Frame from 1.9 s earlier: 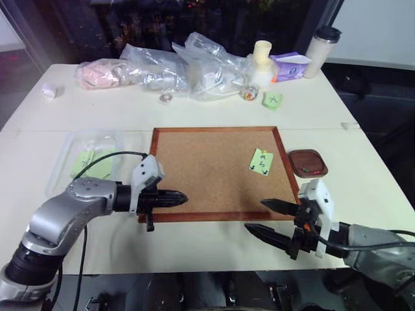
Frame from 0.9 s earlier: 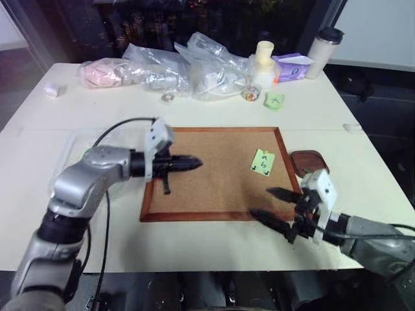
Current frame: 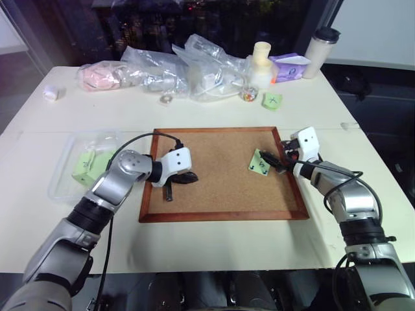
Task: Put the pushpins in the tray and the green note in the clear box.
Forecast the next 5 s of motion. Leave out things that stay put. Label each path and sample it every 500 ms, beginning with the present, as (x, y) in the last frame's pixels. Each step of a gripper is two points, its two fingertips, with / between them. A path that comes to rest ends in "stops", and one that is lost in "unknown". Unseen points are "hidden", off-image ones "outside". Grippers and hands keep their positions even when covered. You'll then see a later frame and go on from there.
yellow pushpin: (263, 152) (262, 150) (270, 134) (282, 143) (302, 157) hidden hidden hidden hidden hidden (300, 165)
dark pushpin: (264, 172) (264, 172) (263, 172) (263, 172) (264, 172) (265, 172) (265, 172) (264, 172) (263, 171) (274, 157) (304, 157)
right gripper: (259, 152)/(280, 143) (259, 149)/(263, 148) (268, 134)/(271, 133) (281, 142)/(288, 140) (301, 155)/(314, 152) (285, 163)/(307, 157) (257, 174)/(278, 163) (259, 173)/(267, 169) (261, 171)/(265, 169) (272, 157)/(275, 156) (302, 156)/(306, 154)

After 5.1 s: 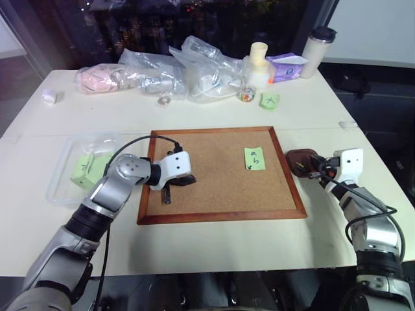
green paper note: (255, 159) (255, 159) (255, 159) (255, 159) (255, 159) (255, 159) (256, 160) (260, 147) (263, 140) (259, 134) (256, 134)
dark pushpin: (311, 157) hidden hidden (307, 167) hidden (307, 167) (307, 167) hidden hidden hidden hidden
blue pushpin: (250, 167) (250, 167) (250, 167) (250, 167) (250, 167) (250, 167) (249, 168) (251, 154) (254, 148) (250, 143) (247, 145)
left gripper: (195, 178)/(196, 181) (195, 178)/(196, 181) (195, 178)/(196, 181) (195, 178)/(196, 181) (195, 178)/(196, 181) (196, 178)/(196, 181) (195, 178)/(196, 181) (195, 178)/(196, 180) (200, 118)/(211, 128) (249, 109)/(243, 113) (267, 123)/(260, 131)
right gripper: (309, 156)/(313, 155) (300, 155)/(327, 152) (300, 155)/(325, 156) (282, 167)/(307, 158) (256, 166)/(277, 153) (245, 170)/(258, 161) (245, 169)/(251, 166) (249, 155)/(253, 153) (251, 149)/(255, 147) (247, 144)/(251, 142) (243, 146)/(247, 143)

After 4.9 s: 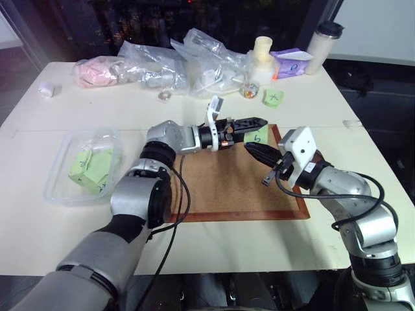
green paper note: (256, 134) (255, 133) (254, 129) (250, 126) (243, 133) (243, 130) (235, 140) (231, 147) (231, 137) (139, 155) (104, 163)
blue pushpin: (248, 144) (246, 146) (245, 144) (246, 138) (248, 137) (289, 115) (309, 154) (303, 159) (298, 163) hidden hidden
left gripper: (268, 122)/(259, 132) (266, 128)/(263, 131) (267, 122)/(263, 124) (261, 121)/(258, 123) (252, 125)/(250, 127) (254, 121)/(251, 123) (251, 138)/(249, 139) (247, 144)/(246, 146) (246, 133)/(244, 135) (138, 147)/(140, 147) (81, 152)/(102, 150)
right gripper: (244, 146)/(247, 143) (242, 148)/(246, 144) (241, 145)/(244, 143) (241, 139)/(245, 137) (246, 138)/(250, 135) (287, 115)/(291, 113) (307, 154)/(311, 153) (300, 158)/(320, 154) (302, 151)/(326, 148) (238, 172)/(250, 149) (209, 187)/(216, 155)

